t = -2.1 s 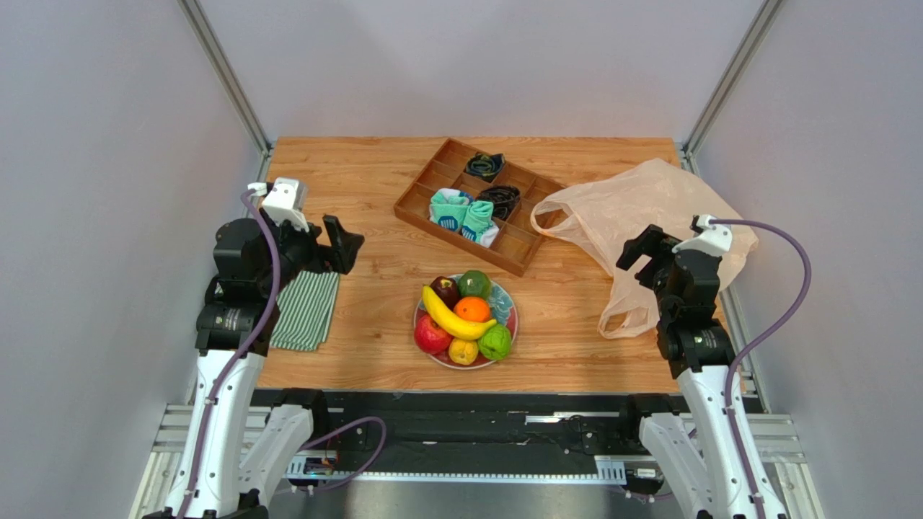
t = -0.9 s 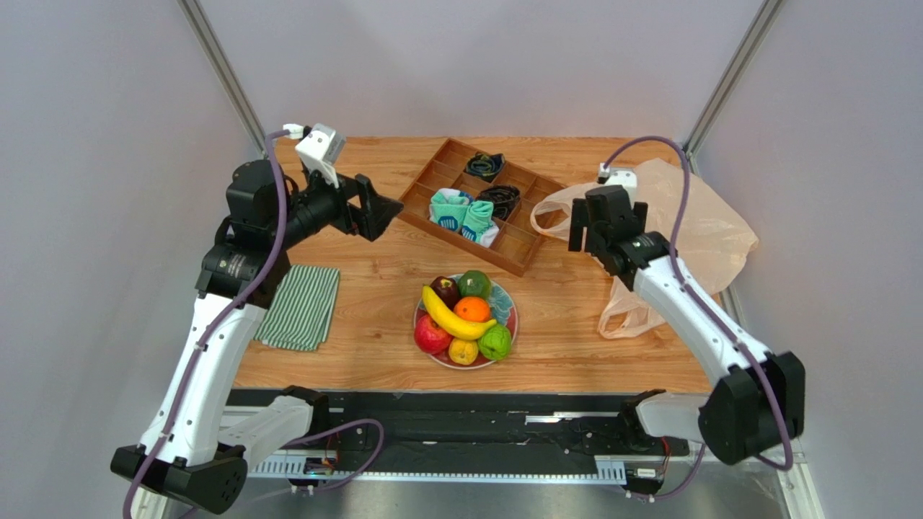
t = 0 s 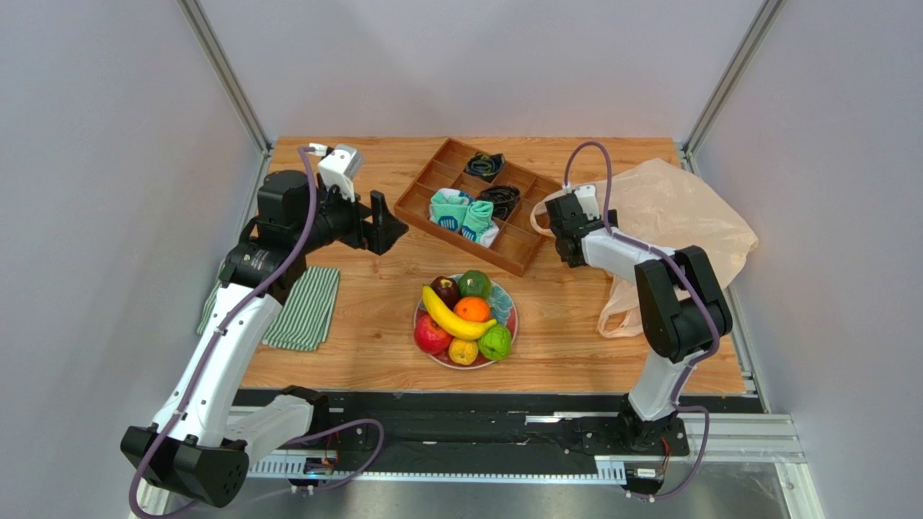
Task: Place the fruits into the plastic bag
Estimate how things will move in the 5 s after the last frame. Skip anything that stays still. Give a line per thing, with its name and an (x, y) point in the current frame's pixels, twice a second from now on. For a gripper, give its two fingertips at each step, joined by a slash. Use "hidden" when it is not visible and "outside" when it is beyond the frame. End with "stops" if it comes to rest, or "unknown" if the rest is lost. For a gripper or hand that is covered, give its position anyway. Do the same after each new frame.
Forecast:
translucent plastic bag: (653, 238) (650, 236) (647, 236) (627, 239) (615, 246) (612, 249) (605, 252) (604, 256) stops
robot's left gripper: (371, 211)/(406, 225) (372, 212)/(406, 226) (377, 212)/(410, 227) (435, 214)/(458, 230) (487, 227)/(513, 240) (524, 239)/(527, 240) (517, 229)/(517, 229) (515, 251)/(515, 251) (507, 258)/(507, 258) stops
robot's right gripper: (584, 251)/(618, 248) (600, 249)/(608, 248) (616, 228)/(616, 228) (608, 229)/(608, 229) (593, 234)/(593, 234) (594, 235)/(594, 235) (607, 241)/(625, 243) (535, 265)/(564, 249) (468, 327)/(484, 304) (456, 334)/(469, 310) (452, 337)/(462, 314)

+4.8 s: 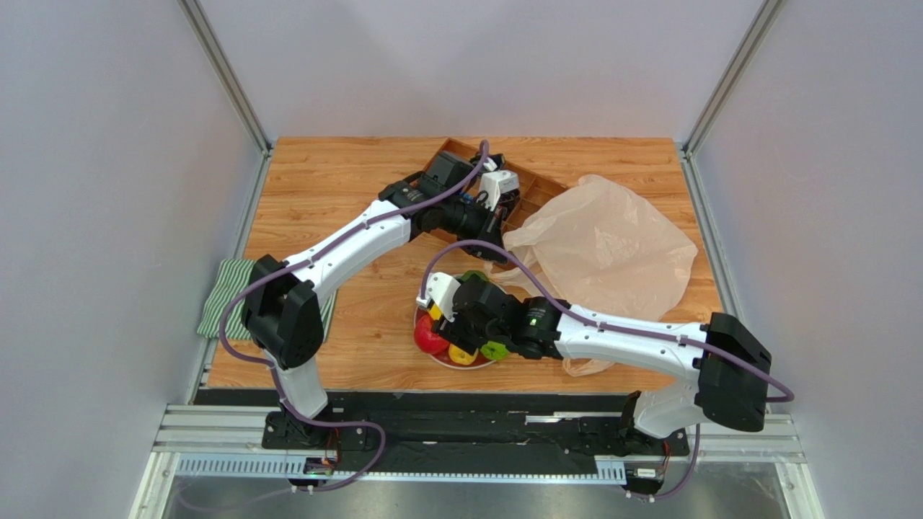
translucent plastic bag: (606, 262) (606, 262) (606, 262) (596, 260) (594, 261) (594, 263) (603, 234) (616, 237) (622, 236) (628, 249) (615, 256)
yellow banana: (454, 317) (454, 317) (454, 316) (501, 313) (525, 295) (531, 278) hidden hidden hidden hidden (586, 259)
robot's left gripper: (506, 261)/(506, 261) (507, 261)/(507, 261) (503, 255)/(503, 255) (498, 245)/(498, 245) (501, 246)/(501, 246) (507, 249)/(507, 249) (523, 258)/(523, 258) (569, 292)/(569, 292) (589, 280)/(589, 280) (560, 267)/(560, 267) (545, 281)/(545, 281)
robot's right gripper: (452, 335)/(464, 311) (454, 333)/(460, 319) (460, 337)/(467, 323) (502, 348)/(511, 335) (527, 302)/(541, 298) (512, 285)/(525, 286) (572, 235)/(587, 238) (592, 223)/(606, 230) (611, 221)/(625, 228) (619, 237)/(633, 243) (601, 243)/(635, 252)

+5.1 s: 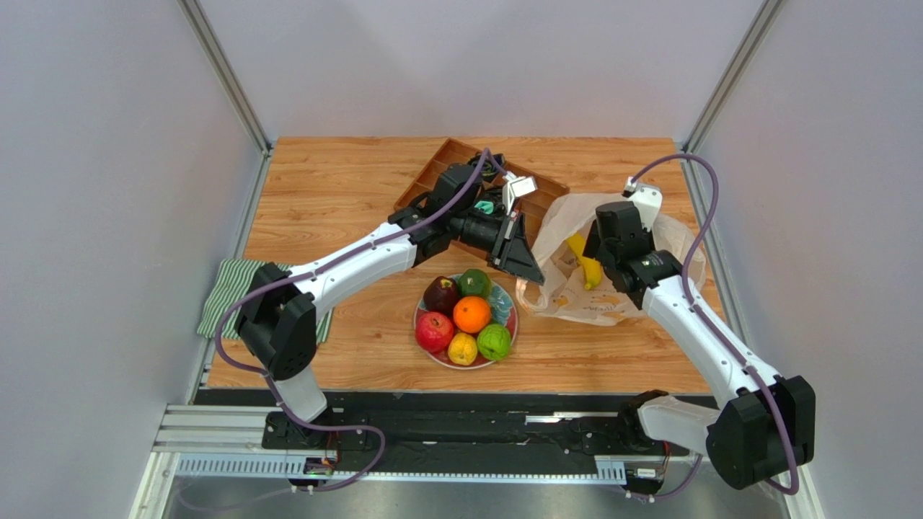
light green fruit: (495, 342) (495, 342) (495, 342) (495, 342) (495, 342) (499, 339) (499, 339) (499, 339) (499, 331) (532, 279) hidden
robot's left gripper: (545, 281)/(545, 281) (529, 263)/(529, 263) (524, 258)/(524, 258) stops
robot's right gripper: (600, 243)/(634, 252) (565, 244)/(594, 244) (506, 293)/(524, 274) (463, 339)/(483, 317) (478, 338)/(509, 321) (483, 341)/(515, 329) (482, 341)/(512, 331) (483, 339)/(507, 332) (490, 339)/(514, 328) (519, 285)/(545, 276) (545, 269)/(574, 266)

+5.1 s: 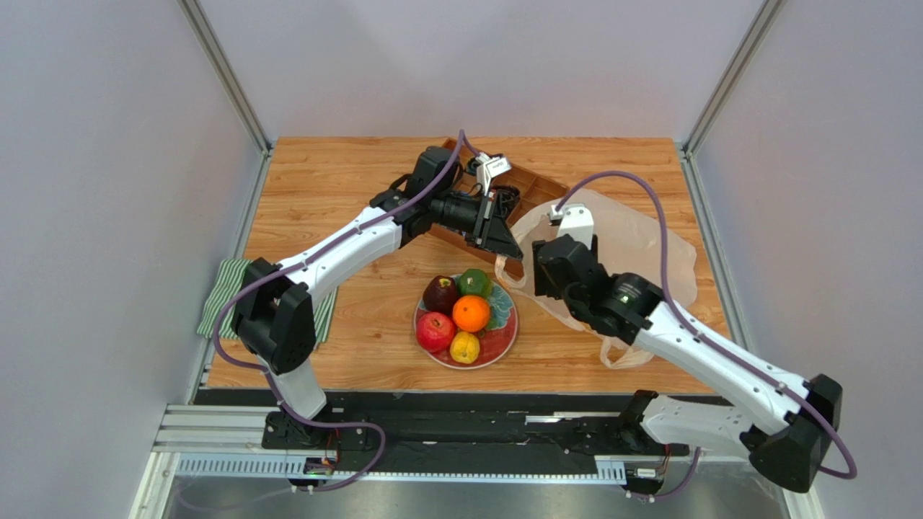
robot's right gripper: (542, 271)/(572, 267) (560, 264)/(587, 263) (563, 266)/(591, 267) (555, 263)/(592, 265) (541, 263)/(572, 260) (525, 285)/(548, 272) (476, 340)/(494, 320) (464, 342)/(489, 333) (456, 348)/(483, 342) (459, 350)/(476, 346) (463, 350)/(475, 346)

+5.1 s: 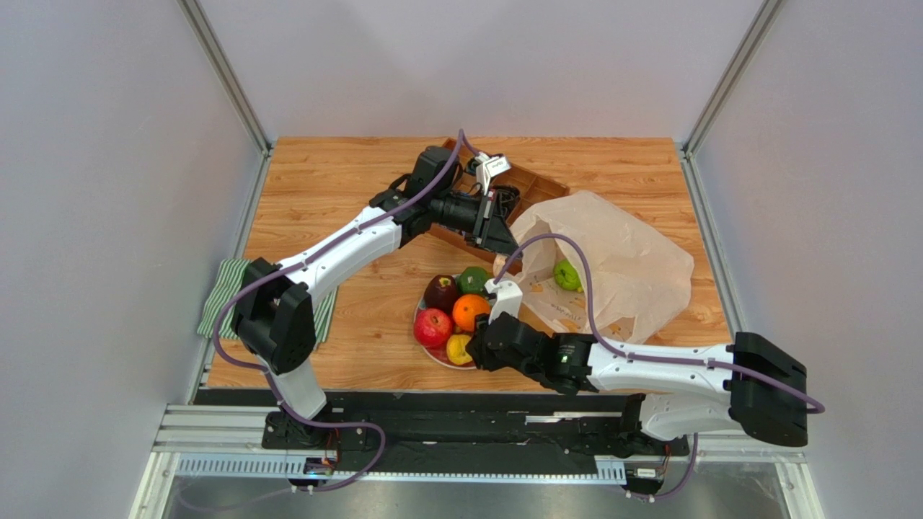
yellow lemon: (461, 349) (463, 345) hidden hidden hidden (496, 310) hidden hidden hidden hidden (562, 291)
robot's right gripper: (467, 347)/(475, 345) (457, 352)/(487, 343) (447, 348)/(478, 339) (452, 350)/(476, 343) (454, 366)/(476, 351) (541, 271)/(566, 270) (539, 283)/(566, 282) (541, 288)/(566, 288) (538, 288)/(576, 288) (542, 277)/(575, 277) (510, 294)/(535, 281)

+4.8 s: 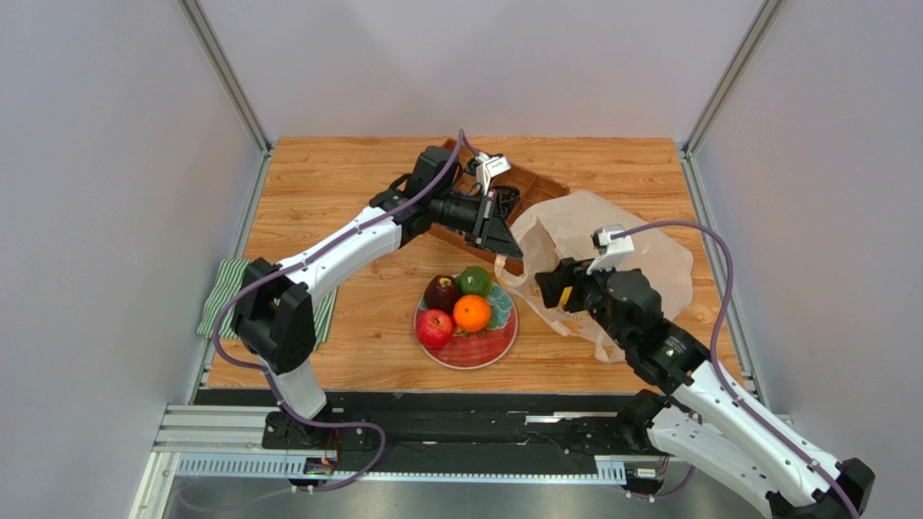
orange: (472, 313) (472, 313) (472, 313) hidden hidden hidden (467, 313) (522, 282) (544, 286) hidden hidden
red apple: (434, 329) (434, 329) (434, 329) (434, 329) (434, 329) (434, 329) (446, 333) (461, 339) stops
robot's right gripper: (536, 276)/(565, 270) (478, 330)/(500, 310) (458, 324)/(491, 306) (450, 318)/(487, 302) (458, 319)/(494, 305) (460, 317)/(490, 306) (453, 326)/(480, 308) (511, 293)/(539, 278) (533, 293)/(564, 288) (548, 294)/(581, 292) (582, 290)/(615, 292)

